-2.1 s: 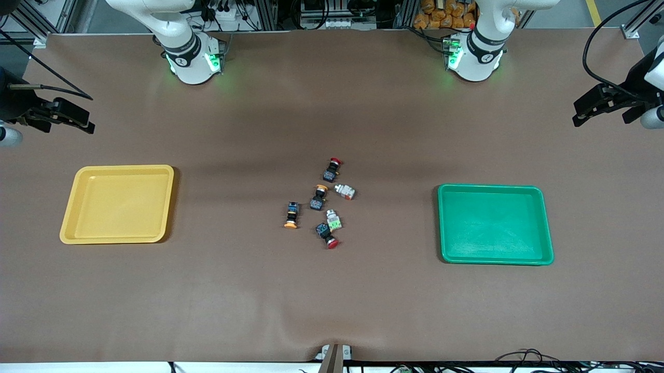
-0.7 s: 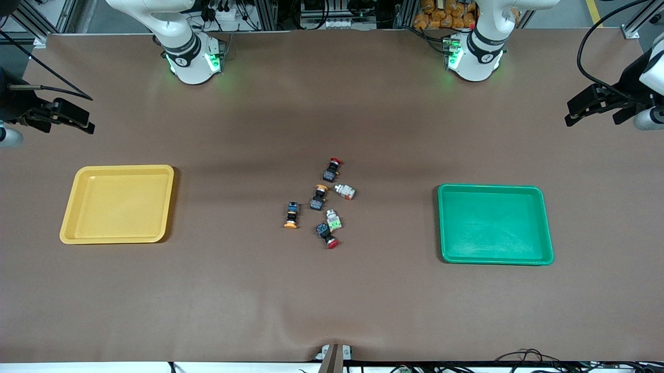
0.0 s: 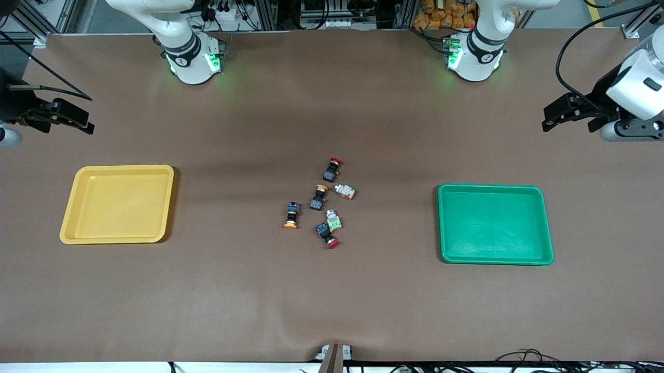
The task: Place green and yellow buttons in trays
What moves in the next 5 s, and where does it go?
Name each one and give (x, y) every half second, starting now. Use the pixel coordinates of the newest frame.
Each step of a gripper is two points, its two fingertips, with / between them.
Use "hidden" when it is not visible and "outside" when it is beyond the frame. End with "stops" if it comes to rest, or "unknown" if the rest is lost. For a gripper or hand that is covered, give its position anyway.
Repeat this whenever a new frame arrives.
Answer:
white-bodied green button with orange tab: (345, 191) (345, 191) (345, 191) (345, 191) (345, 191) (345, 191) (345, 191) (345, 191) (347, 192) (362, 203) (403, 206)
robot's left gripper: (545, 129)/(587, 129) (516, 138)/(557, 139) (477, 159)/(514, 159) (424, 176)/(456, 167) (389, 190)/(415, 175) (363, 199)/(384, 182) (345, 199)/(362, 180) (340, 200)/(354, 181) (343, 198)/(348, 191) (361, 209)/(367, 202) (403, 213)/(411, 206)
robot's right gripper: (51, 129)/(92, 131) (51, 130)/(91, 131) (55, 130)/(95, 131) (83, 158)/(120, 158) (121, 171)/(154, 173) (144, 177)/(172, 188) (180, 186)/(206, 201) (189, 187)/(215, 201) (199, 186)/(226, 199) (235, 189)/(264, 197) (261, 204)/(291, 206)

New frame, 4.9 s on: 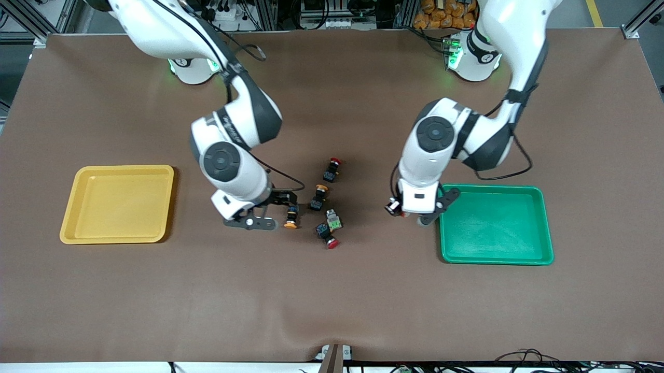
white-bodied green button with orange tab: (395, 206) (441, 207) (487, 207) (520, 202) (531, 208) (528, 214) (523, 219) (522, 222) hidden hidden (522, 223)
black-bodied yellow button: (292, 216) (292, 216) (292, 216) (291, 216) (278, 219) (226, 214) (166, 208) (114, 198) stops
robot's left gripper: (396, 213)/(404, 206) (438, 214)/(448, 208) (483, 214)/(493, 209) (515, 209)/(525, 206) (525, 214)/(535, 213) (523, 221)/(533, 219) (516, 226)/(525, 225) (514, 230)/(539, 228) (492, 224)/(520, 218) (442, 227)/(467, 214) (395, 232)/(418, 216)
robot's right gripper: (256, 201)/(287, 203) (268, 215)/(296, 216) (276, 214)/(303, 214) (287, 216)/(296, 216) (278, 221)/(288, 223) (221, 226)/(232, 228) (168, 211)/(178, 212) (107, 198)/(117, 197) (103, 200)/(129, 194) (152, 200)/(182, 194) (204, 189)/(235, 188)

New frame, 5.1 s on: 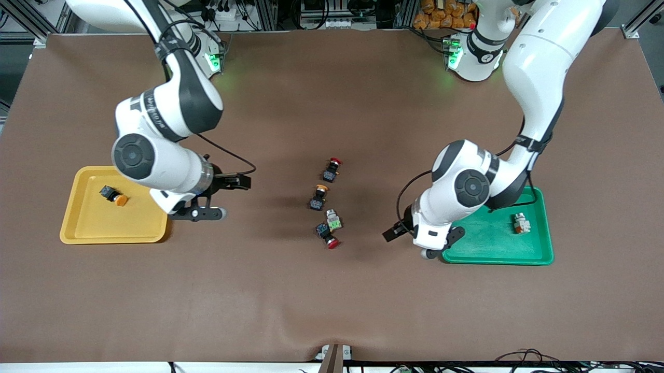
white-bodied green button: (333, 220) (333, 220) (333, 220) (333, 220) (333, 220) (333, 220) (332, 220) (334, 219) (340, 219) (388, 226) (436, 232)
robot's left gripper: (388, 236)/(411, 220) (354, 228)/(376, 214) (333, 219)/(357, 209) (332, 222)/(357, 213) (324, 220)/(349, 212) (320, 220)/(343, 213) (320, 217)/(338, 213) (326, 218)/(335, 216) (341, 223)/(350, 221) (392, 224)/(401, 222) (436, 229)/(445, 226)
robot's right gripper: (214, 187)/(245, 186) (223, 187)/(255, 186) (225, 187)/(256, 186) (225, 187)/(256, 186) (225, 187)/(256, 186) (225, 187)/(257, 186) (226, 186)/(258, 186) (227, 187)/(258, 186) (241, 183)/(272, 185) (271, 177)/(300, 182) (306, 175)/(333, 180)

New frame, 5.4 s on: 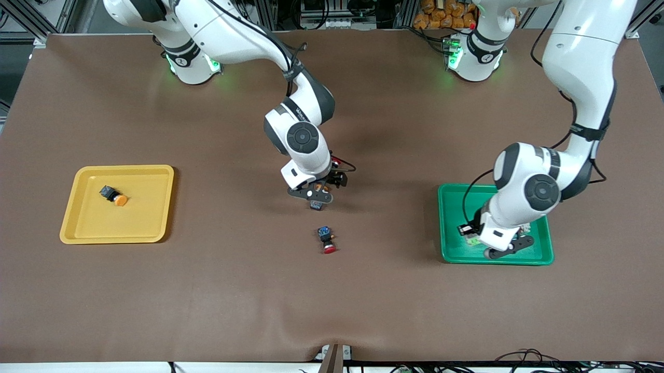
white-bodied green button: (470, 236) (484, 230) stops
black-bodied yellow button: (319, 198) hidden hidden hidden (264, 216) (206, 225) (139, 225) (111, 220) (123, 216) stops
robot's left gripper: (464, 233)/(473, 229) (479, 225)/(487, 222) (482, 230)/(502, 222) (514, 224)/(544, 211) (553, 209)/(590, 198) (594, 181)/(636, 170) (614, 146)/(659, 137) (599, 129)/(643, 123) (594, 138)/(636, 133) (587, 145)/(629, 140) (587, 146)/(629, 141)
robot's right gripper: (310, 180)/(337, 185) (303, 197)/(328, 202) (311, 201)/(326, 204) (308, 207)/(320, 210) (266, 218)/(279, 221) (204, 232)/(218, 234) (127, 234)/(141, 235) (99, 223)/(117, 221) (109, 221)/(137, 218) (96, 183)/(127, 181) (68, 133)/(106, 133)

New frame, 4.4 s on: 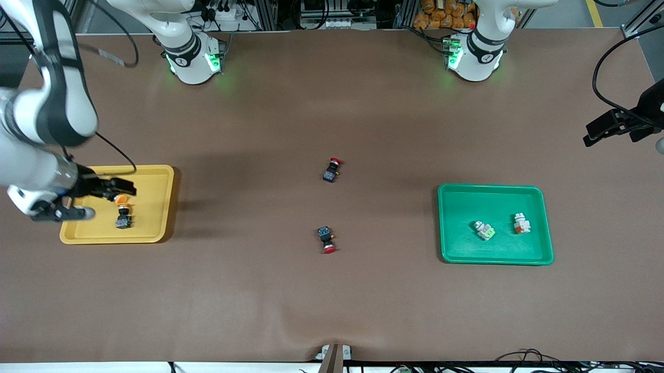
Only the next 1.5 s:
robot's right gripper: (103, 194)/(133, 192) (73, 142)/(109, 141) (57, 123)/(96, 122) (53, 123)/(93, 123)

